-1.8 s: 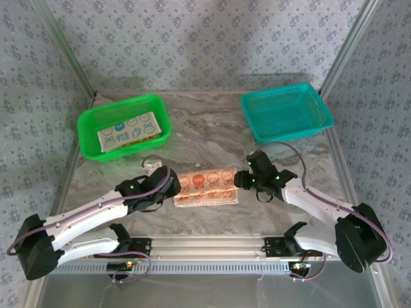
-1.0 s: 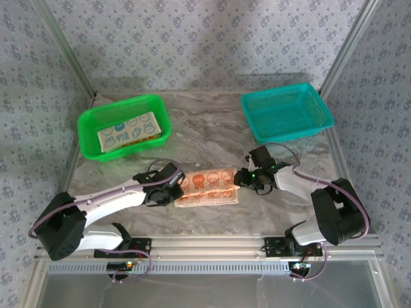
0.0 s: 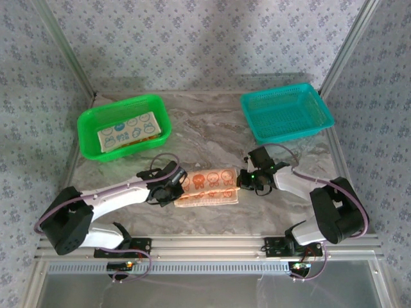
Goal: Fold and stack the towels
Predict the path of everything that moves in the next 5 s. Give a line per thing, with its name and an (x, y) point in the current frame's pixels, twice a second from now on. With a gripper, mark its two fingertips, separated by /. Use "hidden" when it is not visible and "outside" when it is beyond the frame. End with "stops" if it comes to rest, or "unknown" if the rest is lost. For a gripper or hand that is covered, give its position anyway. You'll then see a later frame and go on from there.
orange patterned towel: (206, 188) (206, 188) (206, 190) (207, 191) (207, 191) (207, 192) (206, 192) (206, 191) (194, 187) (169, 163) (150, 136)
robot's left gripper: (176, 195)/(176, 195) (172, 187)/(172, 187) (170, 189)/(170, 189) (172, 203)/(172, 203) (165, 206)/(177, 201) (170, 195)/(182, 191) (174, 195)/(184, 192) (176, 195)/(179, 195) (172, 187)/(172, 187) (155, 150)/(155, 150) (140, 117)/(140, 117)
robot's right gripper: (238, 184)/(238, 184) (238, 183)/(238, 183) (237, 187)/(237, 187) (239, 200)/(239, 200) (238, 197)/(243, 198) (229, 188)/(234, 188) (229, 191)/(234, 190) (229, 190)/(235, 189) (234, 172)/(255, 174) (235, 160)/(256, 163) (236, 155)/(257, 158)

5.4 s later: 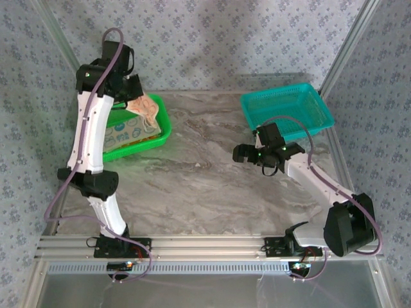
orange patterned towel: (145, 110) (152, 113) (155, 113) (155, 113) (142, 118) (133, 127) (130, 131) stops
robot's left gripper: (131, 94)/(131, 94) (143, 94)/(144, 94) (157, 87)/(157, 87) (149, 95)/(149, 95) (124, 107)/(124, 107) (110, 132)/(111, 132) (105, 137)/(110, 135) (94, 132)/(112, 127) (111, 147)/(116, 144) (107, 146)/(119, 141) (111, 153)/(133, 144)
robot's right gripper: (237, 155)/(258, 159) (239, 156)/(260, 160) (241, 156)/(262, 160) (241, 157)/(262, 162) (235, 159)/(256, 162) (232, 158)/(253, 161) (231, 159)/(252, 162) (231, 159)/(252, 161) (231, 161)/(252, 164) (234, 157)/(255, 160) (262, 148)/(285, 151)

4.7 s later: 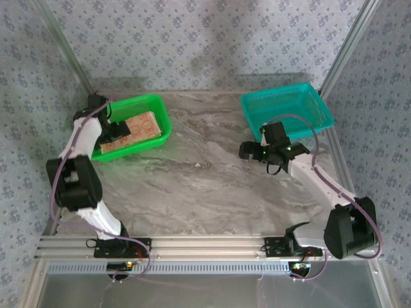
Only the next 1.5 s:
robot's left gripper: (104, 145)/(125, 135) (105, 174)/(128, 165) (105, 162)/(128, 156) (111, 153)/(133, 149)
robot's right gripper: (243, 152)/(265, 155) (268, 157)/(292, 158) (273, 149)/(296, 149) (274, 146)/(296, 146)

